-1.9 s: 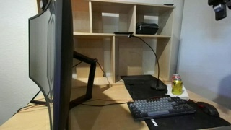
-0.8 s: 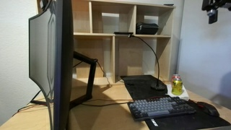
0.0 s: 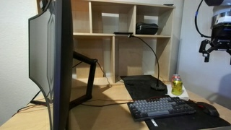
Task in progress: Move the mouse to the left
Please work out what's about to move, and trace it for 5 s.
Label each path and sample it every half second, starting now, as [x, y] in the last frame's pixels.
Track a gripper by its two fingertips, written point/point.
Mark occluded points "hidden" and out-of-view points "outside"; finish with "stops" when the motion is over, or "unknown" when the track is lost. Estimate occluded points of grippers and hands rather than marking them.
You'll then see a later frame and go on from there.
black and red computer mouse: [208, 109] [208, 109] [208, 109] [208, 109] [208, 109] [208, 109] [205, 108] [204, 108] [207, 103] [211, 96] [214, 84]
gripper: outside/[208, 62] [221, 74]/[201, 73] [217, 88]/[199, 87] [216, 90]/[198, 89] [215, 102]/[198, 102] [212, 105]/[196, 104] [207, 108]/[193, 106] [205, 107]/[193, 106] [202, 106]/[192, 105] [206, 95]/[197, 96] [210, 83]/[204, 84]

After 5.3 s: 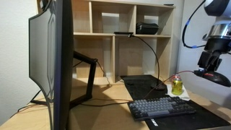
black and red computer mouse: [215, 78] [193, 88] [174, 100] [149, 109] [130, 109] [124, 106] [122, 106] [116, 103] [122, 104] [132, 107] [134, 109]
gripper: [206, 78]/[200, 77] [188, 86]/[184, 85] [159, 99]/[157, 100] [135, 107]/[130, 108] [125, 108]/[118, 109] [120, 101]/[110, 101] [122, 103]/[110, 102] [119, 101]/[105, 95] [125, 102]/[112, 97] [137, 103]/[122, 98] [140, 107]/[125, 102]

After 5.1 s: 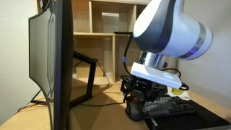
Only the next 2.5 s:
black and red computer mouse: [135, 109] [115, 92] [117, 99] [119, 113] [117, 116] [116, 116]
gripper: [140, 106]/[124, 101] [119, 90]/[108, 85] [122, 98]/[111, 94] [123, 111]/[112, 107] [123, 112]/[111, 109] [122, 96]/[107, 91]

